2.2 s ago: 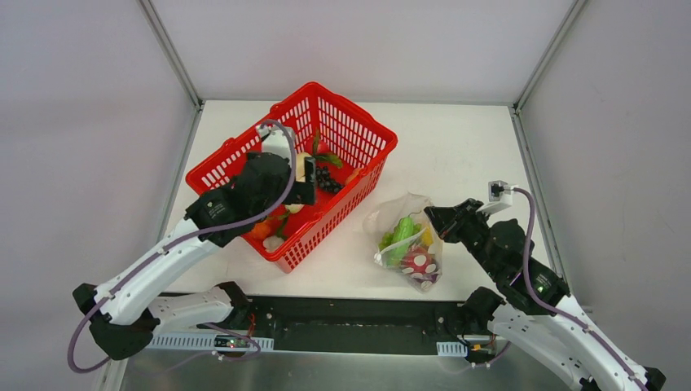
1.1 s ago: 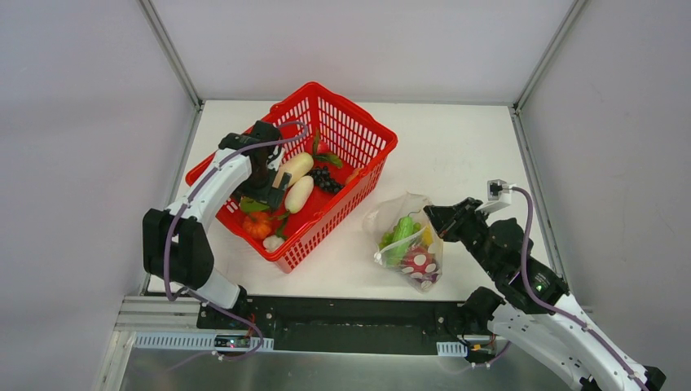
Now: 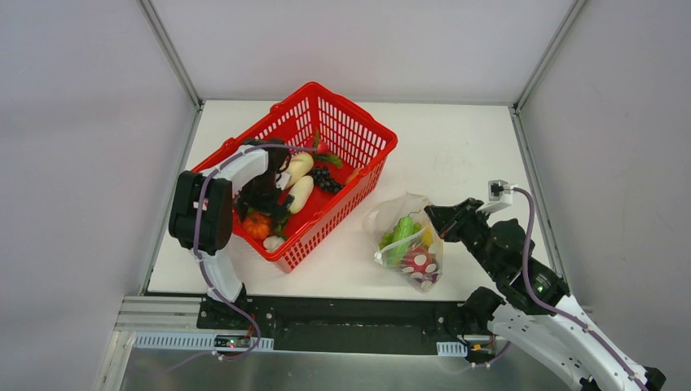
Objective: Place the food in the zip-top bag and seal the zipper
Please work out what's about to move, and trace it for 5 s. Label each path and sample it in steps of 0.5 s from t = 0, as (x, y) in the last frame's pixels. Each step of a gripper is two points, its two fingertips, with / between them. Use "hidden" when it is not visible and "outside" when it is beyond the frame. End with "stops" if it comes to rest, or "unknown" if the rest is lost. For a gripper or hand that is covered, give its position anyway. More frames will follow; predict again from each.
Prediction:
small orange pumpkin: (257, 225) (254, 218) (271, 204) (302, 198) (354, 205) (396, 216) (409, 226) (418, 231) (419, 224) stops
robot's left gripper: (246, 222)/(272, 233) (250, 217)/(271, 224) (258, 212)/(281, 217) (293, 193)/(309, 205) (358, 214)/(372, 230) (378, 205)/(398, 220) (400, 223)/(416, 242) (409, 227)/(425, 245) (411, 219)/(429, 234) stops

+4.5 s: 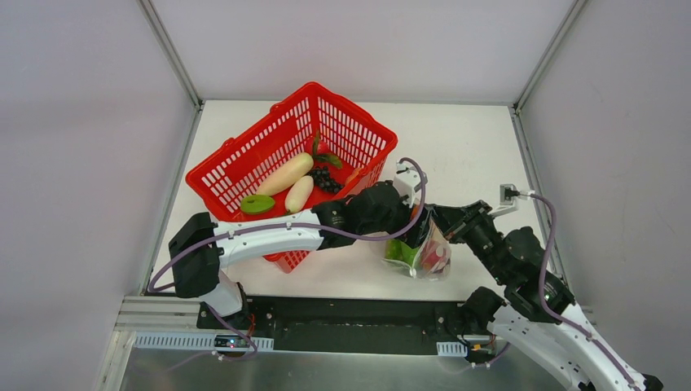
small orange pumpkin: (419, 218) (420, 219) (419, 224) (421, 230) (424, 233) (423, 231) (423, 231) (423, 228) stops
robot's left gripper: (409, 216)/(431, 232) (406, 217)/(427, 234) (405, 218)/(429, 236) (410, 222)/(417, 228) (409, 219)/(423, 230) (408, 215)/(421, 225) (405, 210)/(418, 220) (404, 210)/(418, 221) (373, 189)/(398, 215) (284, 159)/(317, 170) (306, 174)/(335, 179)
robot's right gripper: (428, 205)/(428, 206) (429, 206)/(429, 206) (429, 205)/(429, 205) (429, 205)/(429, 205) (435, 206)/(438, 207) (428, 223)/(440, 222) (416, 226)/(428, 225) (431, 220)/(431, 220) (432, 216)/(432, 216) stops

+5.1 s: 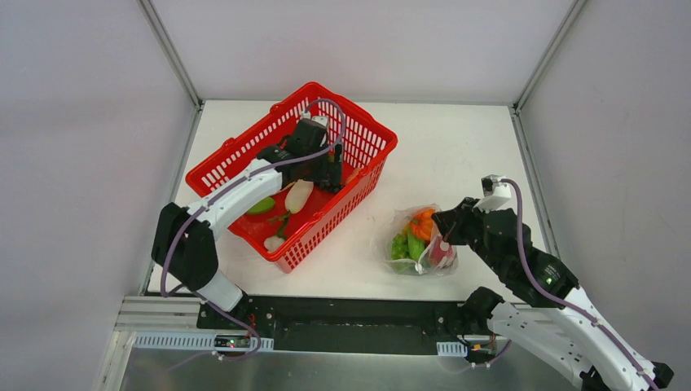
bunch of dark grapes: (325, 179) (327, 181) hidden hidden hidden (309, 178) (321, 187) (372, 225) (398, 247) (410, 239) (416, 240)
robot's left gripper: (313, 174)/(341, 176) (319, 184)/(342, 178) (321, 194)/(339, 187) (329, 192)/(329, 192) (333, 177)/(334, 177) (317, 187)/(318, 187) (323, 196)/(324, 196) (365, 229)/(365, 230) (396, 250)/(396, 251) (410, 240)/(410, 241) (415, 241)/(420, 246)

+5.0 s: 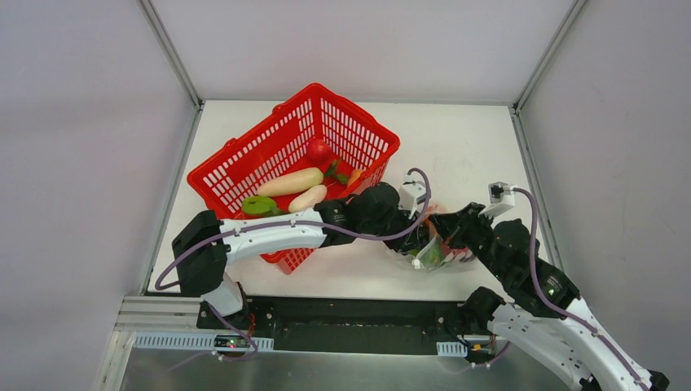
clear zip-top bag: (431, 240) (432, 240) (421, 240) (415, 240) (402, 240) (386, 236) (379, 230) (371, 220) (365, 219) (361, 213) (360, 212)
small orange pumpkin: (433, 221) (433, 222) (424, 220) (416, 218) (403, 221) (385, 217) (377, 212) (370, 204) (366, 202) (363, 198) (363, 196)
bunch of dark grapes: (416, 240) hidden (393, 251) (392, 254) (383, 255) (375, 249) (374, 239) (363, 226) (355, 221) (352, 216) (352, 214)
robot's left gripper: (416, 242)/(420, 246) (402, 238)/(415, 250) (384, 221)/(404, 241) (369, 231)/(384, 245) (374, 238)/(375, 238) (366, 228)/(366, 228) (358, 219)/(358, 219) (335, 195)/(335, 195) (329, 188)/(329, 188) (325, 183)/(325, 183) (327, 182)/(327, 182)
robot's right gripper: (430, 216)/(430, 216) (432, 214)/(432, 214) (428, 212)/(428, 212) (423, 214)/(423, 214) (413, 220)/(413, 220) (418, 222)/(430, 219) (420, 241)/(435, 226) (416, 248)/(430, 230) (400, 246)/(408, 236) (394, 236)/(400, 226) (393, 231)/(398, 222)

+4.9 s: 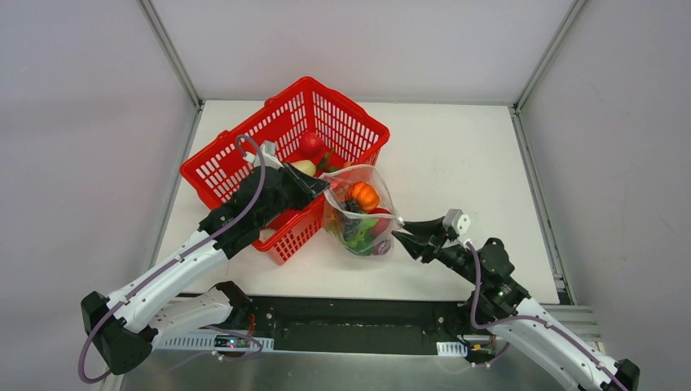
clear zip-top bag: (360, 212) (360, 211) (361, 210) (366, 210) (379, 228) (383, 248) (387, 256) (388, 256) (388, 256) (393, 257) (399, 261)
small orange pumpkin: (363, 197) (363, 196) (364, 195) (368, 194) (376, 212) (378, 229) (382, 235) hidden hidden hidden hidden
bunch of dark grapes: (352, 214) (352, 213) (353, 213) (354, 213) (358, 229) (363, 256) (366, 264) stops
robot's left gripper: (327, 182)/(327, 182) (327, 181)/(327, 181) (325, 182)/(325, 182) (325, 184)/(325, 184) (309, 194)/(324, 190) (349, 199)/(368, 215) (392, 218)/(397, 246) (403, 236)/(402, 252) (407, 238)/(407, 242) (401, 240)/(401, 240) (398, 241)/(398, 241)
robot's right gripper: (393, 231)/(398, 224) (393, 229)/(399, 219) (391, 221)/(394, 218) (404, 219)/(404, 219) (409, 228)/(409, 228) (398, 240)/(398, 240) (400, 243)/(400, 243) (401, 244)/(401, 244) (402, 243)/(402, 243) (405, 243)/(405, 243) (397, 253)/(401, 242)

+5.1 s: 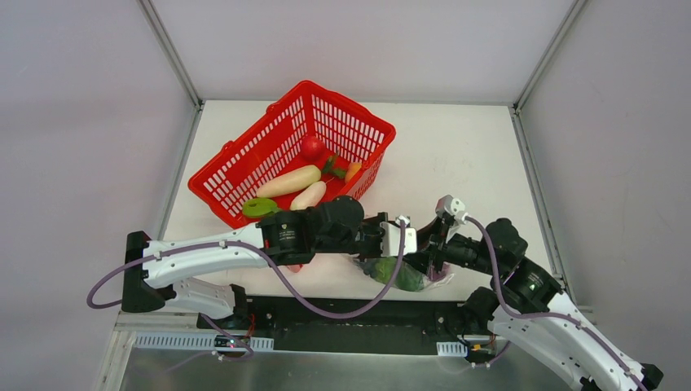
clear zip-top bag: (401, 261) (400, 262) (400, 262) (390, 262) (375, 262) (382, 259) (384, 258) (373, 260) (377, 264) stops
bunch of dark grapes: (367, 264) (365, 264) (363, 265) (358, 267) (353, 268) (355, 265) (351, 264) (345, 266) (351, 267) stops
robot's left gripper: (401, 242)/(401, 242) (402, 242)/(402, 243) (388, 240)/(388, 240) (384, 241)/(384, 241) (387, 246)/(387, 246) (390, 244)/(390, 244) (367, 240)/(367, 240) (359, 243)/(359, 244) (369, 249)/(369, 249) stops
robot's right gripper: (395, 253)/(399, 241) (402, 243)/(402, 243) (407, 240)/(407, 240) (396, 253)/(406, 230) (394, 251)/(403, 230) (405, 237)/(405, 237) (414, 229)/(414, 229) (400, 246)/(410, 225) (392, 256)/(400, 231) (388, 260)/(392, 238) (387, 249)/(387, 248)

